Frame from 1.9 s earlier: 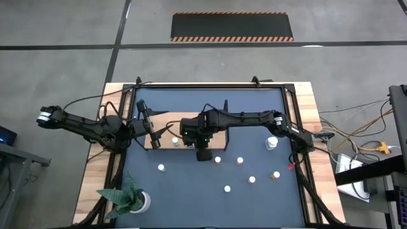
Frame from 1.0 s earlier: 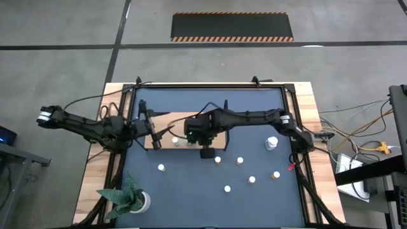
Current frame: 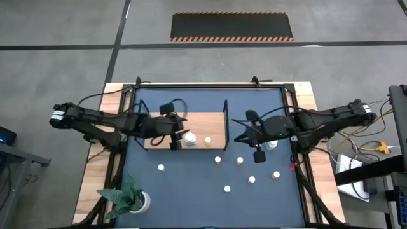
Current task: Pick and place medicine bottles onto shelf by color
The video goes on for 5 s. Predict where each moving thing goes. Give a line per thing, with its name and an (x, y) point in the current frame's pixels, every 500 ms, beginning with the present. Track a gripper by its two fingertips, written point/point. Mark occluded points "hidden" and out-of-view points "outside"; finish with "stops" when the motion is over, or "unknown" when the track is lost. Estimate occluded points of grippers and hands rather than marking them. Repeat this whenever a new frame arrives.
robot's left gripper: (187, 120)/(189, 128) (190, 121)/(190, 124) (192, 127)/(192, 128) (193, 130)/(192, 131) (193, 131)/(192, 132) (193, 133)/(193, 134) (190, 142)/(189, 144) (188, 143)/(188, 145) (187, 142)/(187, 143) (199, 144)/(199, 146) (207, 147)/(206, 149)
robot's right gripper: (234, 141)/(234, 141) (237, 144)/(237, 144) (237, 145)/(237, 145) (237, 145)/(237, 145) (237, 145)/(237, 145) (237, 145)/(237, 145) (237, 145)/(237, 145) (237, 145)/(237, 145) (237, 145)/(237, 145) (238, 144)/(238, 144) (247, 158)/(247, 158)

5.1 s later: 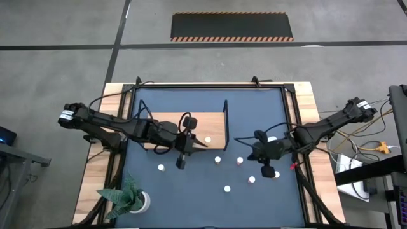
pink bottle with white cap: (240, 161) (240, 161) (240, 161) (240, 161) (241, 162) (243, 163) (234, 160) (217, 142) (207, 120) hidden hidden
robot's left gripper: (207, 147)/(207, 149) (208, 144)/(208, 146) (207, 143)/(207, 144) (206, 142)/(206, 144) (206, 142)/(206, 144) (203, 142)/(203, 144) (193, 136)/(192, 138) (181, 132)/(181, 134) (171, 129)/(171, 131) stops
robot's right gripper: (248, 159)/(248, 159) (243, 161)/(243, 154) (240, 167)/(240, 156) (239, 164)/(239, 158) (240, 164)/(240, 159) (245, 164)/(245, 159) (241, 167)/(241, 162) (216, 144)/(216, 138) (202, 115)/(203, 111) (201, 113)/(202, 109) (203, 118)/(203, 113)

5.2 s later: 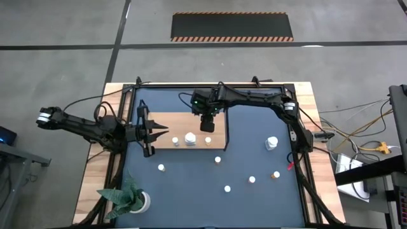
robot's left gripper: (169, 128)/(169, 130) (169, 128)/(169, 130) (169, 128)/(169, 130) (169, 129)/(170, 131) (170, 129)/(170, 130) (187, 138)/(187, 139) (189, 152)/(189, 153) (165, 161)/(167, 163) (156, 162)/(164, 166) (158, 164)/(166, 168) (158, 166)/(164, 169)
robot's right gripper: (203, 119)/(204, 115) (204, 120)/(204, 115) (204, 118)/(205, 111) (210, 114)/(210, 114) (226, 134)/(226, 134) (234, 156)/(234, 156) (241, 154)/(241, 154) stops

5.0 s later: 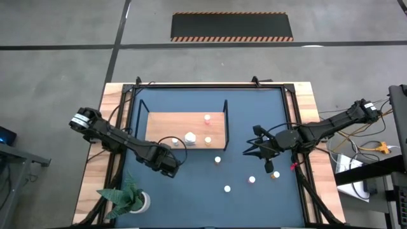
robot's left gripper: (158, 166)/(164, 169) (163, 175)/(167, 177) (194, 163)/(195, 168) (176, 114)/(179, 118) (169, 111)/(171, 114) (172, 112)/(175, 115) (170, 114)/(173, 117) (171, 114)/(174, 117) (171, 113)/(174, 117) (170, 113)/(173, 117) (168, 117)/(169, 120)

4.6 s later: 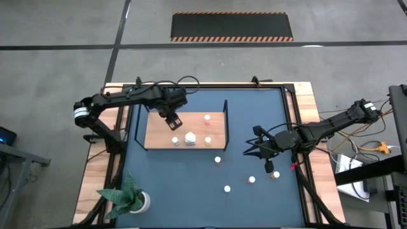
robot's left gripper: (169, 114)/(172, 118) (168, 117)/(169, 119) (171, 115)/(172, 117) (185, 119)/(187, 121) (211, 144)/(211, 148) (210, 156)/(209, 159) (208, 155)/(207, 158) (196, 150)/(196, 153) (190, 147)/(190, 151) stops
robot's right gripper: (243, 154)/(243, 154) (243, 154)/(243, 154) (243, 154)/(243, 154) (243, 154)/(243, 154) (243, 154)/(243, 154) (238, 157)/(237, 154) (235, 162)/(234, 153) (232, 170)/(232, 162) (221, 169)/(222, 161) (219, 165)/(220, 158) (217, 165)/(218, 158)

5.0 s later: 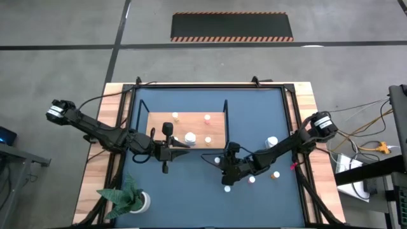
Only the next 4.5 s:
brown bottle with white cap: (218, 161) (218, 161) (217, 162) (212, 155) (206, 133) (195, 118) (182, 120) (179, 120) hidden hidden
robot's left gripper: (190, 147)/(190, 151) (190, 148)/(190, 151) (190, 148)/(190, 151) (188, 146)/(188, 150) (183, 144)/(183, 148) (181, 136)/(182, 140) stops
robot's right gripper: (217, 165)/(218, 158) (216, 163)/(217, 157) (216, 163)/(217, 159) (213, 163)/(213, 158) (205, 130)/(207, 125) (195, 119)/(196, 115) (182, 120)/(183, 116) (179, 123)/(180, 119) (178, 125)/(179, 120) (178, 127)/(180, 120)

